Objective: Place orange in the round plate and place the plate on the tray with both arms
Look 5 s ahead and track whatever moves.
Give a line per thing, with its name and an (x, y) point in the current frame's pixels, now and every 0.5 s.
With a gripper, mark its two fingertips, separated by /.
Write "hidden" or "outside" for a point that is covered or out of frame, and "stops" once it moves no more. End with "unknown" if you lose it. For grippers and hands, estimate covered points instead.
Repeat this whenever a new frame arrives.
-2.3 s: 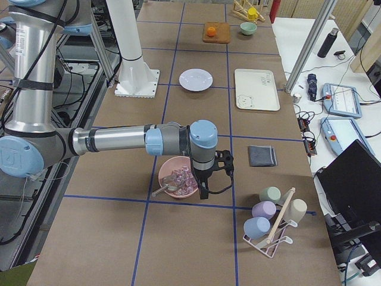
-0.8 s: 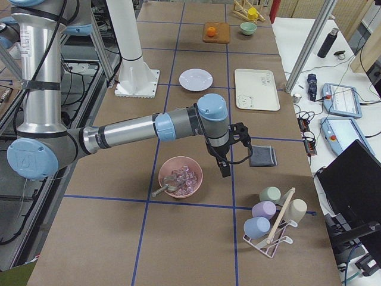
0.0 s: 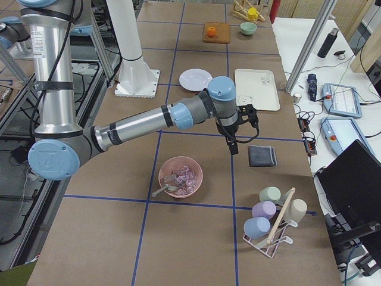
orange: (211, 32) (211, 32) (211, 32) (211, 32) (211, 32) (211, 32) (214, 35) (218, 40) hidden hidden hidden
robot's left gripper: outside (223, 11)/(221, 16) (215, 21)/(213, 26) (212, 28)/(210, 33) (211, 29)/(209, 35) (212, 31)/(210, 36) (216, 31)/(214, 35) (219, 37)/(219, 42) (208, 55)/(208, 61) (197, 68)/(198, 75) (196, 77)/(197, 84)
robot's right gripper: (228, 136)/(233, 153) (226, 123)/(227, 138) (222, 120)/(222, 135) (222, 120)/(222, 135) (222, 121)/(222, 135) (222, 121)/(222, 135) (221, 120)/(222, 134) (221, 109)/(221, 123) (220, 96)/(217, 110) (213, 86)/(207, 100) (205, 84)/(200, 98)

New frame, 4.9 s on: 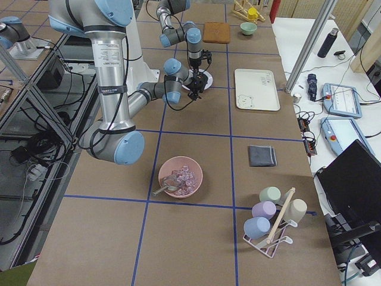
orange: hidden hidden (198, 80) (198, 80) (198, 80) (198, 80) (198, 80) (198, 80) (199, 80) (201, 79) (204, 74)
round white plate: (196, 80) (196, 80) (196, 80) (196, 80) (196, 80) (196, 80) (196, 80) (196, 80) (197, 79) (199, 78) (201, 74)
robot's left gripper: (196, 76)/(196, 83) (197, 76)/(198, 84) (207, 57)/(206, 65) (226, 30)/(222, 37) (235, 0)/(229, 6) outside outside stops
robot's right gripper: (206, 84)/(201, 98) (202, 82)/(197, 96) (195, 82)/(190, 96) (191, 82)/(184, 94) (190, 80)/(183, 92) (190, 80)/(183, 92) (190, 80)/(184, 91) (191, 81)/(186, 91) (191, 84)/(187, 90) (191, 85)/(190, 88) (193, 76)/(193, 77)

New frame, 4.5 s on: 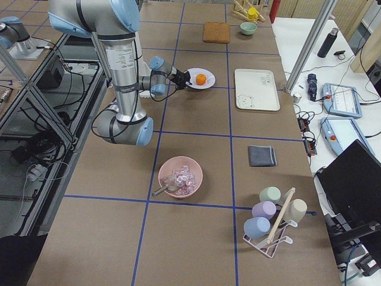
orange: (201, 79) (204, 73) (210, 67) (220, 60) (236, 64) (252, 73) (263, 84) stops
round white plate: (199, 78) (201, 73) (206, 68) (215, 61) (232, 64) (248, 73) (259, 84) stops
robot's right gripper: (191, 85)/(190, 87) (193, 75)/(193, 76) (198, 68)/(198, 68) (206, 62)/(205, 63) (223, 65)/(222, 65) (241, 72)/(241, 73) (249, 82)/(249, 82) (247, 77)/(243, 81) (235, 70)/(226, 81) (229, 77)/(222, 88) (232, 91)/(230, 102)

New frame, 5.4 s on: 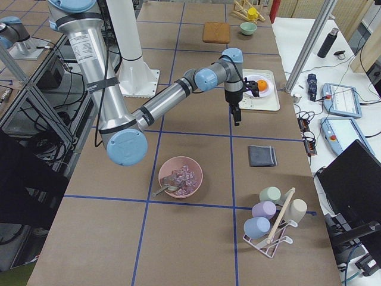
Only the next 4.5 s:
robot's right gripper: (233, 113)/(236, 125) (221, 151)/(229, 167) (203, 172)/(209, 192) (192, 183)/(196, 204) (190, 188)/(193, 209) (191, 186)/(195, 207) (193, 182)/(197, 203) stops

